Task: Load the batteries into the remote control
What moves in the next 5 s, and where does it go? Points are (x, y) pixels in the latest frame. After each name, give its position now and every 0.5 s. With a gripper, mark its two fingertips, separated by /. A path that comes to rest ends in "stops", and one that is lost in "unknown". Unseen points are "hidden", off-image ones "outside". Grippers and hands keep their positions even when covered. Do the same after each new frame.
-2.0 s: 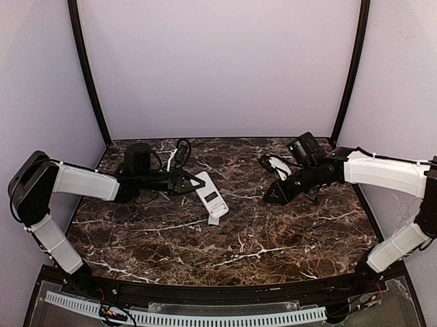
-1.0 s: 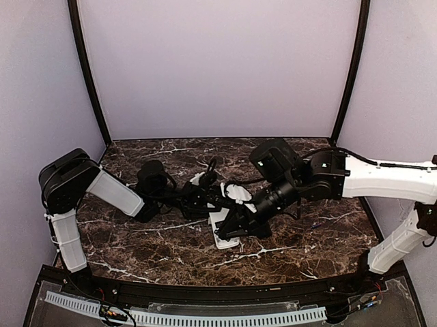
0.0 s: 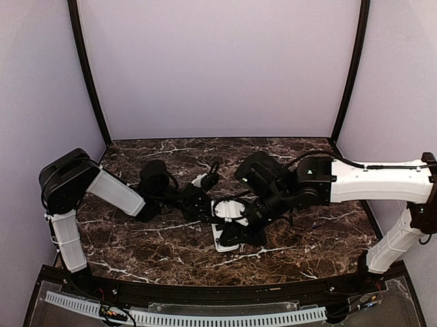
white remote control: (223, 227) (223, 228) (224, 228) (224, 228) (224, 227) (225, 223) (225, 217) (225, 211) (225, 209) stops
purple battery: (224, 243) (226, 244) (227, 245) (226, 246) (226, 245) (229, 242) (230, 236) (231, 230) (232, 228) stops
robot's left gripper: (221, 216)/(221, 213) (222, 217)/(221, 214) (222, 217)/(222, 214) (222, 217)/(222, 214) (222, 216)/(222, 213) (223, 213)/(223, 210) (220, 206)/(221, 204) (221, 201)/(221, 199) (221, 198)/(221, 196) stops
robot's right gripper: (222, 244)/(222, 242) (225, 245)/(224, 243) (226, 247)/(225, 243) (225, 249)/(224, 244) (227, 252)/(226, 242) (232, 218)/(237, 195) (243, 211)/(257, 202) (231, 222)/(242, 222) (229, 226)/(237, 228) (224, 226)/(233, 228) (224, 227)/(232, 228)

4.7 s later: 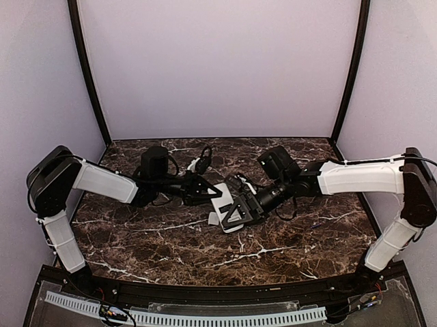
purple battery: (232, 227) (232, 227) (232, 226) (232, 225) (232, 226) (232, 229) (231, 227) (231, 225) (230, 223) (230, 222) (228, 218)
robot's left gripper: (221, 198)/(221, 196) (221, 198)/(221, 196) (221, 197)/(221, 195) (221, 196)/(221, 194) (221, 196)/(221, 193) (221, 199)/(221, 197) (221, 198)/(222, 197) (219, 197)/(220, 196) (218, 195)/(219, 194) (217, 193)/(218, 192) (215, 191)/(216, 190)
robot's right gripper: (223, 225)/(232, 227) (224, 227)/(231, 228) (224, 227)/(230, 227) (226, 226)/(230, 226) (225, 226)/(231, 226) (238, 204)/(245, 206) (288, 209)/(301, 214) (309, 229)/(323, 235) (312, 231)/(327, 237) (312, 223)/(327, 229) (313, 222)/(325, 226)

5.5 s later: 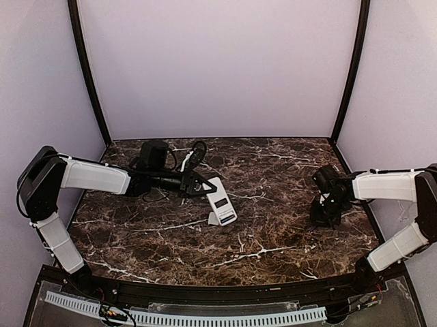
white remote control: (220, 201) (220, 201) (220, 201) (217, 200) (215, 200) (215, 199) (215, 199) (211, 207) (209, 219) (211, 225) (213, 229)
purple battery: (227, 219) (227, 219) (227, 219) (225, 217) (223, 217) (223, 217) (223, 216) (218, 224) (214, 237) (215, 245) (217, 248)
purple battery: (312, 228) (294, 226) (271, 220) (255, 214) (251, 213) (251, 213) (252, 215) (247, 214) (234, 221) (224, 236) (221, 245)
robot's left gripper: (214, 191)/(215, 190) (214, 191)/(215, 190) (214, 191)/(215, 190) (211, 189)/(212, 188) (209, 189)/(210, 188) (209, 189)/(210, 188) (209, 189)/(210, 188) (207, 192)/(208, 191) (205, 207)/(207, 206) (210, 214)/(211, 213) (212, 216)/(213, 214)
robot's right gripper: (314, 223)/(318, 224) (295, 219)/(302, 219) (283, 219)/(299, 219) (256, 209)/(273, 207) (247, 210)/(263, 207) (247, 216)/(256, 213) (254, 214)/(256, 213) (260, 212)/(262, 210) (240, 227)/(241, 225) (228, 242)/(228, 240) (227, 244)/(227, 242)

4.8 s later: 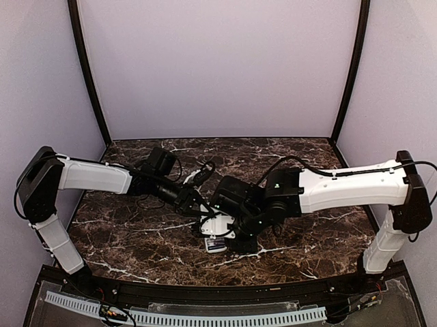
white remote control: (212, 228) (213, 229) (214, 227) (220, 221) (219, 212) (226, 218) (229, 220) (232, 215) (234, 216) (239, 214) (255, 207)
purple battery: (216, 248) (217, 248) (219, 246) (224, 240) (225, 230) (230, 238) (233, 240) (236, 236) (237, 237) (241, 235) (256, 227)
purple battery: (221, 244) (222, 246) (224, 249) (230, 255) (244, 291) (247, 301) stops
robot's left gripper: (211, 216)/(212, 214) (213, 217)/(214, 216) (215, 214)/(216, 212) (217, 208)/(218, 206) (215, 198)/(215, 197) (223, 208)/(224, 207) (227, 209)/(228, 209) (230, 204)/(230, 204) (232, 203)/(232, 203) (233, 204)/(233, 203) (219, 182)/(225, 193)
robot's right gripper: (228, 244)/(228, 242) (226, 246)/(226, 243) (226, 248)/(225, 239) (226, 233)/(228, 217) (253, 195)/(261, 184) (244, 206)/(249, 202) (237, 213)/(238, 212) (240, 212)/(240, 211) (239, 214)/(240, 214) (236, 216)/(236, 216) (258, 207)/(259, 207)

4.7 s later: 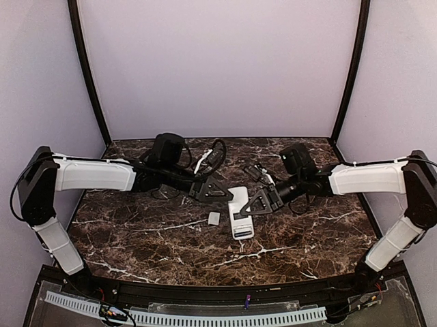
white remote control: (241, 213) (268, 202) (272, 205) (273, 206) (275, 207) (276, 208) (278, 208) (280, 206) (284, 203) stops
purple battery: (243, 234) (267, 221) (271, 224) (272, 225) (274, 226) (275, 228) (276, 227) (278, 224) (281, 221) stops
purple battery: (247, 301) (247, 301) (247, 301) (247, 301) hidden hidden hidden hidden hidden hidden (215, 236)
robot's left gripper: (229, 195)/(231, 197) (228, 224)/(229, 249) (244, 274)/(232, 297) (249, 288)/(237, 308) (253, 294)/(244, 314) (253, 296)/(247, 314) (252, 292)/(249, 306) (223, 223)/(234, 231) (210, 225)/(224, 226) (206, 231)/(221, 231) (205, 210)/(228, 220)
robot's right gripper: (242, 213)/(242, 213) (270, 202)/(270, 203) (274, 205)/(275, 205) (275, 206)/(276, 207) (277, 207)/(278, 208) (278, 209)/(279, 209) (278, 209)/(279, 210) (282, 205)/(283, 206) (286, 202)/(287, 203) stops

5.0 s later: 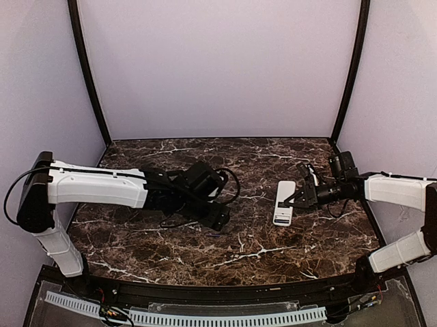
white remote control: (285, 203) (283, 204) (282, 204) (282, 205) (281, 205) (281, 205) (279, 205) (270, 204) (253, 204) (246, 203) (245, 203)
purple battery: (282, 221) (280, 222) (280, 222) (279, 222) (279, 223) (279, 223) (277, 223) (267, 221) (252, 221) (246, 220) (244, 220)
purple battery: (215, 236) (215, 236) (215, 236) hidden hidden (214, 235) hidden hidden hidden hidden (243, 217)
robot's left gripper: (205, 208)/(227, 219) (212, 224)/(215, 239) (221, 231)/(220, 240) (215, 236)/(215, 241) (218, 230)/(217, 237) (219, 226)/(218, 235) (217, 235)/(216, 240) (228, 230)/(227, 232) (252, 206)/(252, 209) (254, 208)/(254, 211) (253, 211)/(253, 214)
robot's right gripper: (286, 203)/(287, 204) (285, 203)/(286, 204) (284, 203)/(285, 204) (284, 204)/(284, 205) (283, 204)/(284, 205) (283, 205)/(284, 206) (281, 205)/(282, 207) (270, 208)/(271, 209) (254, 202)/(255, 203) (248, 202)/(249, 204) (247, 201)/(247, 203)

